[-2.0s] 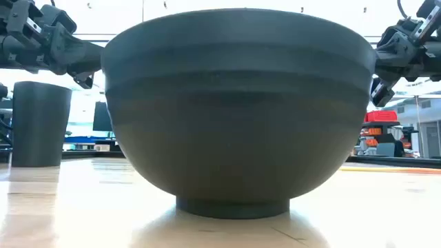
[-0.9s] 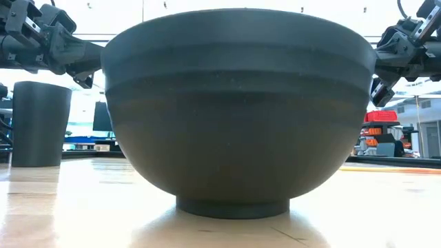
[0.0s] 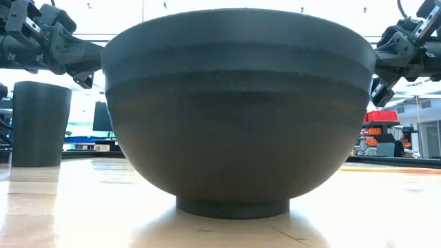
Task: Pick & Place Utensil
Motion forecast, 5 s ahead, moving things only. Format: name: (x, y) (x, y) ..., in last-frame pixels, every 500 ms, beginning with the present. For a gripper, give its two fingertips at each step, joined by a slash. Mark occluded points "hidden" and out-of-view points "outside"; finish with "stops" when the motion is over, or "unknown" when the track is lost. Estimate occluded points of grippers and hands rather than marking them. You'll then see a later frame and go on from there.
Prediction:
robot's left gripper: (114, 60)/(109, 54) (114, 60)/(109, 54) (114, 60)/(109, 54) (114, 60)/(109, 54) (103, 59)/(94, 52) stops
robot's right gripper: (352, 61)/(351, 63) (350, 60)/(349, 62) (342, 51)/(342, 52) (329, 38)/(329, 39) (284, 27)/(285, 28) outside outside outside (183, 29)/(185, 32) (185, 30)/(196, 46) (188, 46)/(197, 68)

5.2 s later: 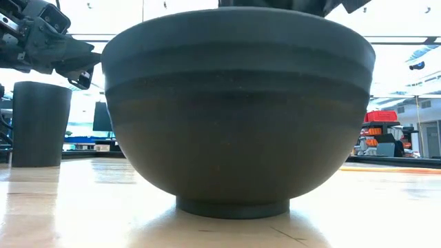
black bowl: (238, 112) (239, 112) (239, 111) (249, 110) (260, 108) (258, 99) (239, 78) (219, 57) (210, 76) (239, 124) (267, 139)
robot's right gripper: (204, 71)/(209, 89) (222, 89)/(217, 99) (221, 97)/(219, 103) (232, 106)/(228, 112) (230, 104)/(227, 109) (231, 108)/(230, 109) (228, 105)/(228, 106) (216, 84)/(216, 85) (233, 96)/(233, 96) (261, 119)/(261, 119) (288, 125)/(289, 125)

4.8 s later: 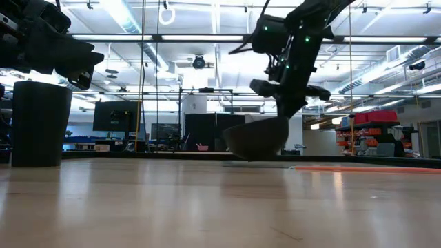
black bowl: (256, 138) (284, 140) (295, 145) (301, 147) stops
robot's right gripper: (280, 124)/(281, 124) (311, 128)/(311, 128) (325, 135)/(325, 136) (326, 136)/(329, 137) (317, 118)/(327, 119) (283, 77)/(290, 81) (274, 33)/(276, 38) outside outside stops

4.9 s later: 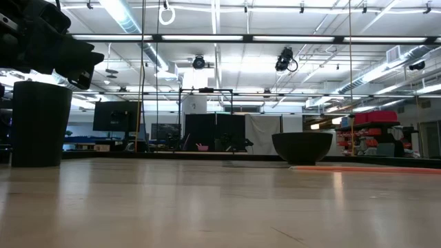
purple plastic utensil: hidden hidden hidden hidden hidden hidden hidden (361, 115) (304, 87) (295, 101) (293, 115)
robot's right gripper: outside outside outside outside outside outside outside (378, 120)/(380, 121) (295, 77)/(296, 78) (291, 95)/(292, 95) (294, 122)/(295, 122)

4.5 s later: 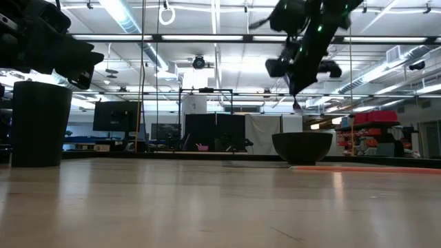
purple plastic utensil: (295, 101) (293, 115) (291, 129) (290, 141) stops
robot's left gripper: (102, 59)/(94, 51) (103, 59)/(94, 52) (103, 59)/(94, 52) (103, 59)/(94, 52) (103, 59)/(94, 52) (103, 59)/(94, 52) (103, 59)/(94, 52) (105, 34)/(97, 23) outside outside outside
robot's right gripper: (291, 95)/(292, 95) (294, 122)/(295, 122) (292, 132)/(292, 132) (287, 143)/(288, 144) (286, 143)/(290, 143) (281, 115)/(288, 116) (254, 71)/(259, 77) (257, 26)/(258, 36) (256, 18)/(256, 28) (256, 21)/(255, 31) (254, 23)/(254, 31)

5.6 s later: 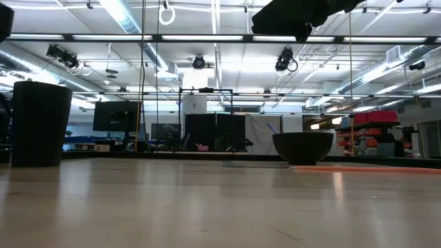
black cup: (40, 124) (40, 124) (43, 124) (47, 125) (68, 127) (101, 95) (133, 62) (162, 58) (189, 60) (217, 63) (220, 64)
robot's left gripper: outside outside (11, 140)/(41, 139) (30, 139)/(57, 140) (65, 126)/(89, 127) (90, 116)/(108, 119) (153, 67)/(154, 56) (186, 72)/(190, 65) (204, 69)/(210, 61) (223, 57)/(231, 44) (226, 59)/(233, 43)
robot's right gripper: (253, 22)/(254, 31) (253, 22)/(254, 31) (254, 23)/(254, 31) (254, 22)/(254, 31) (254, 22)/(254, 31) (247, 25)/(247, 32) outside/(221, 4) outside/(209, 10) (214, 2)/(211, 27) (213, 3)/(211, 27) (212, 5)/(211, 29)

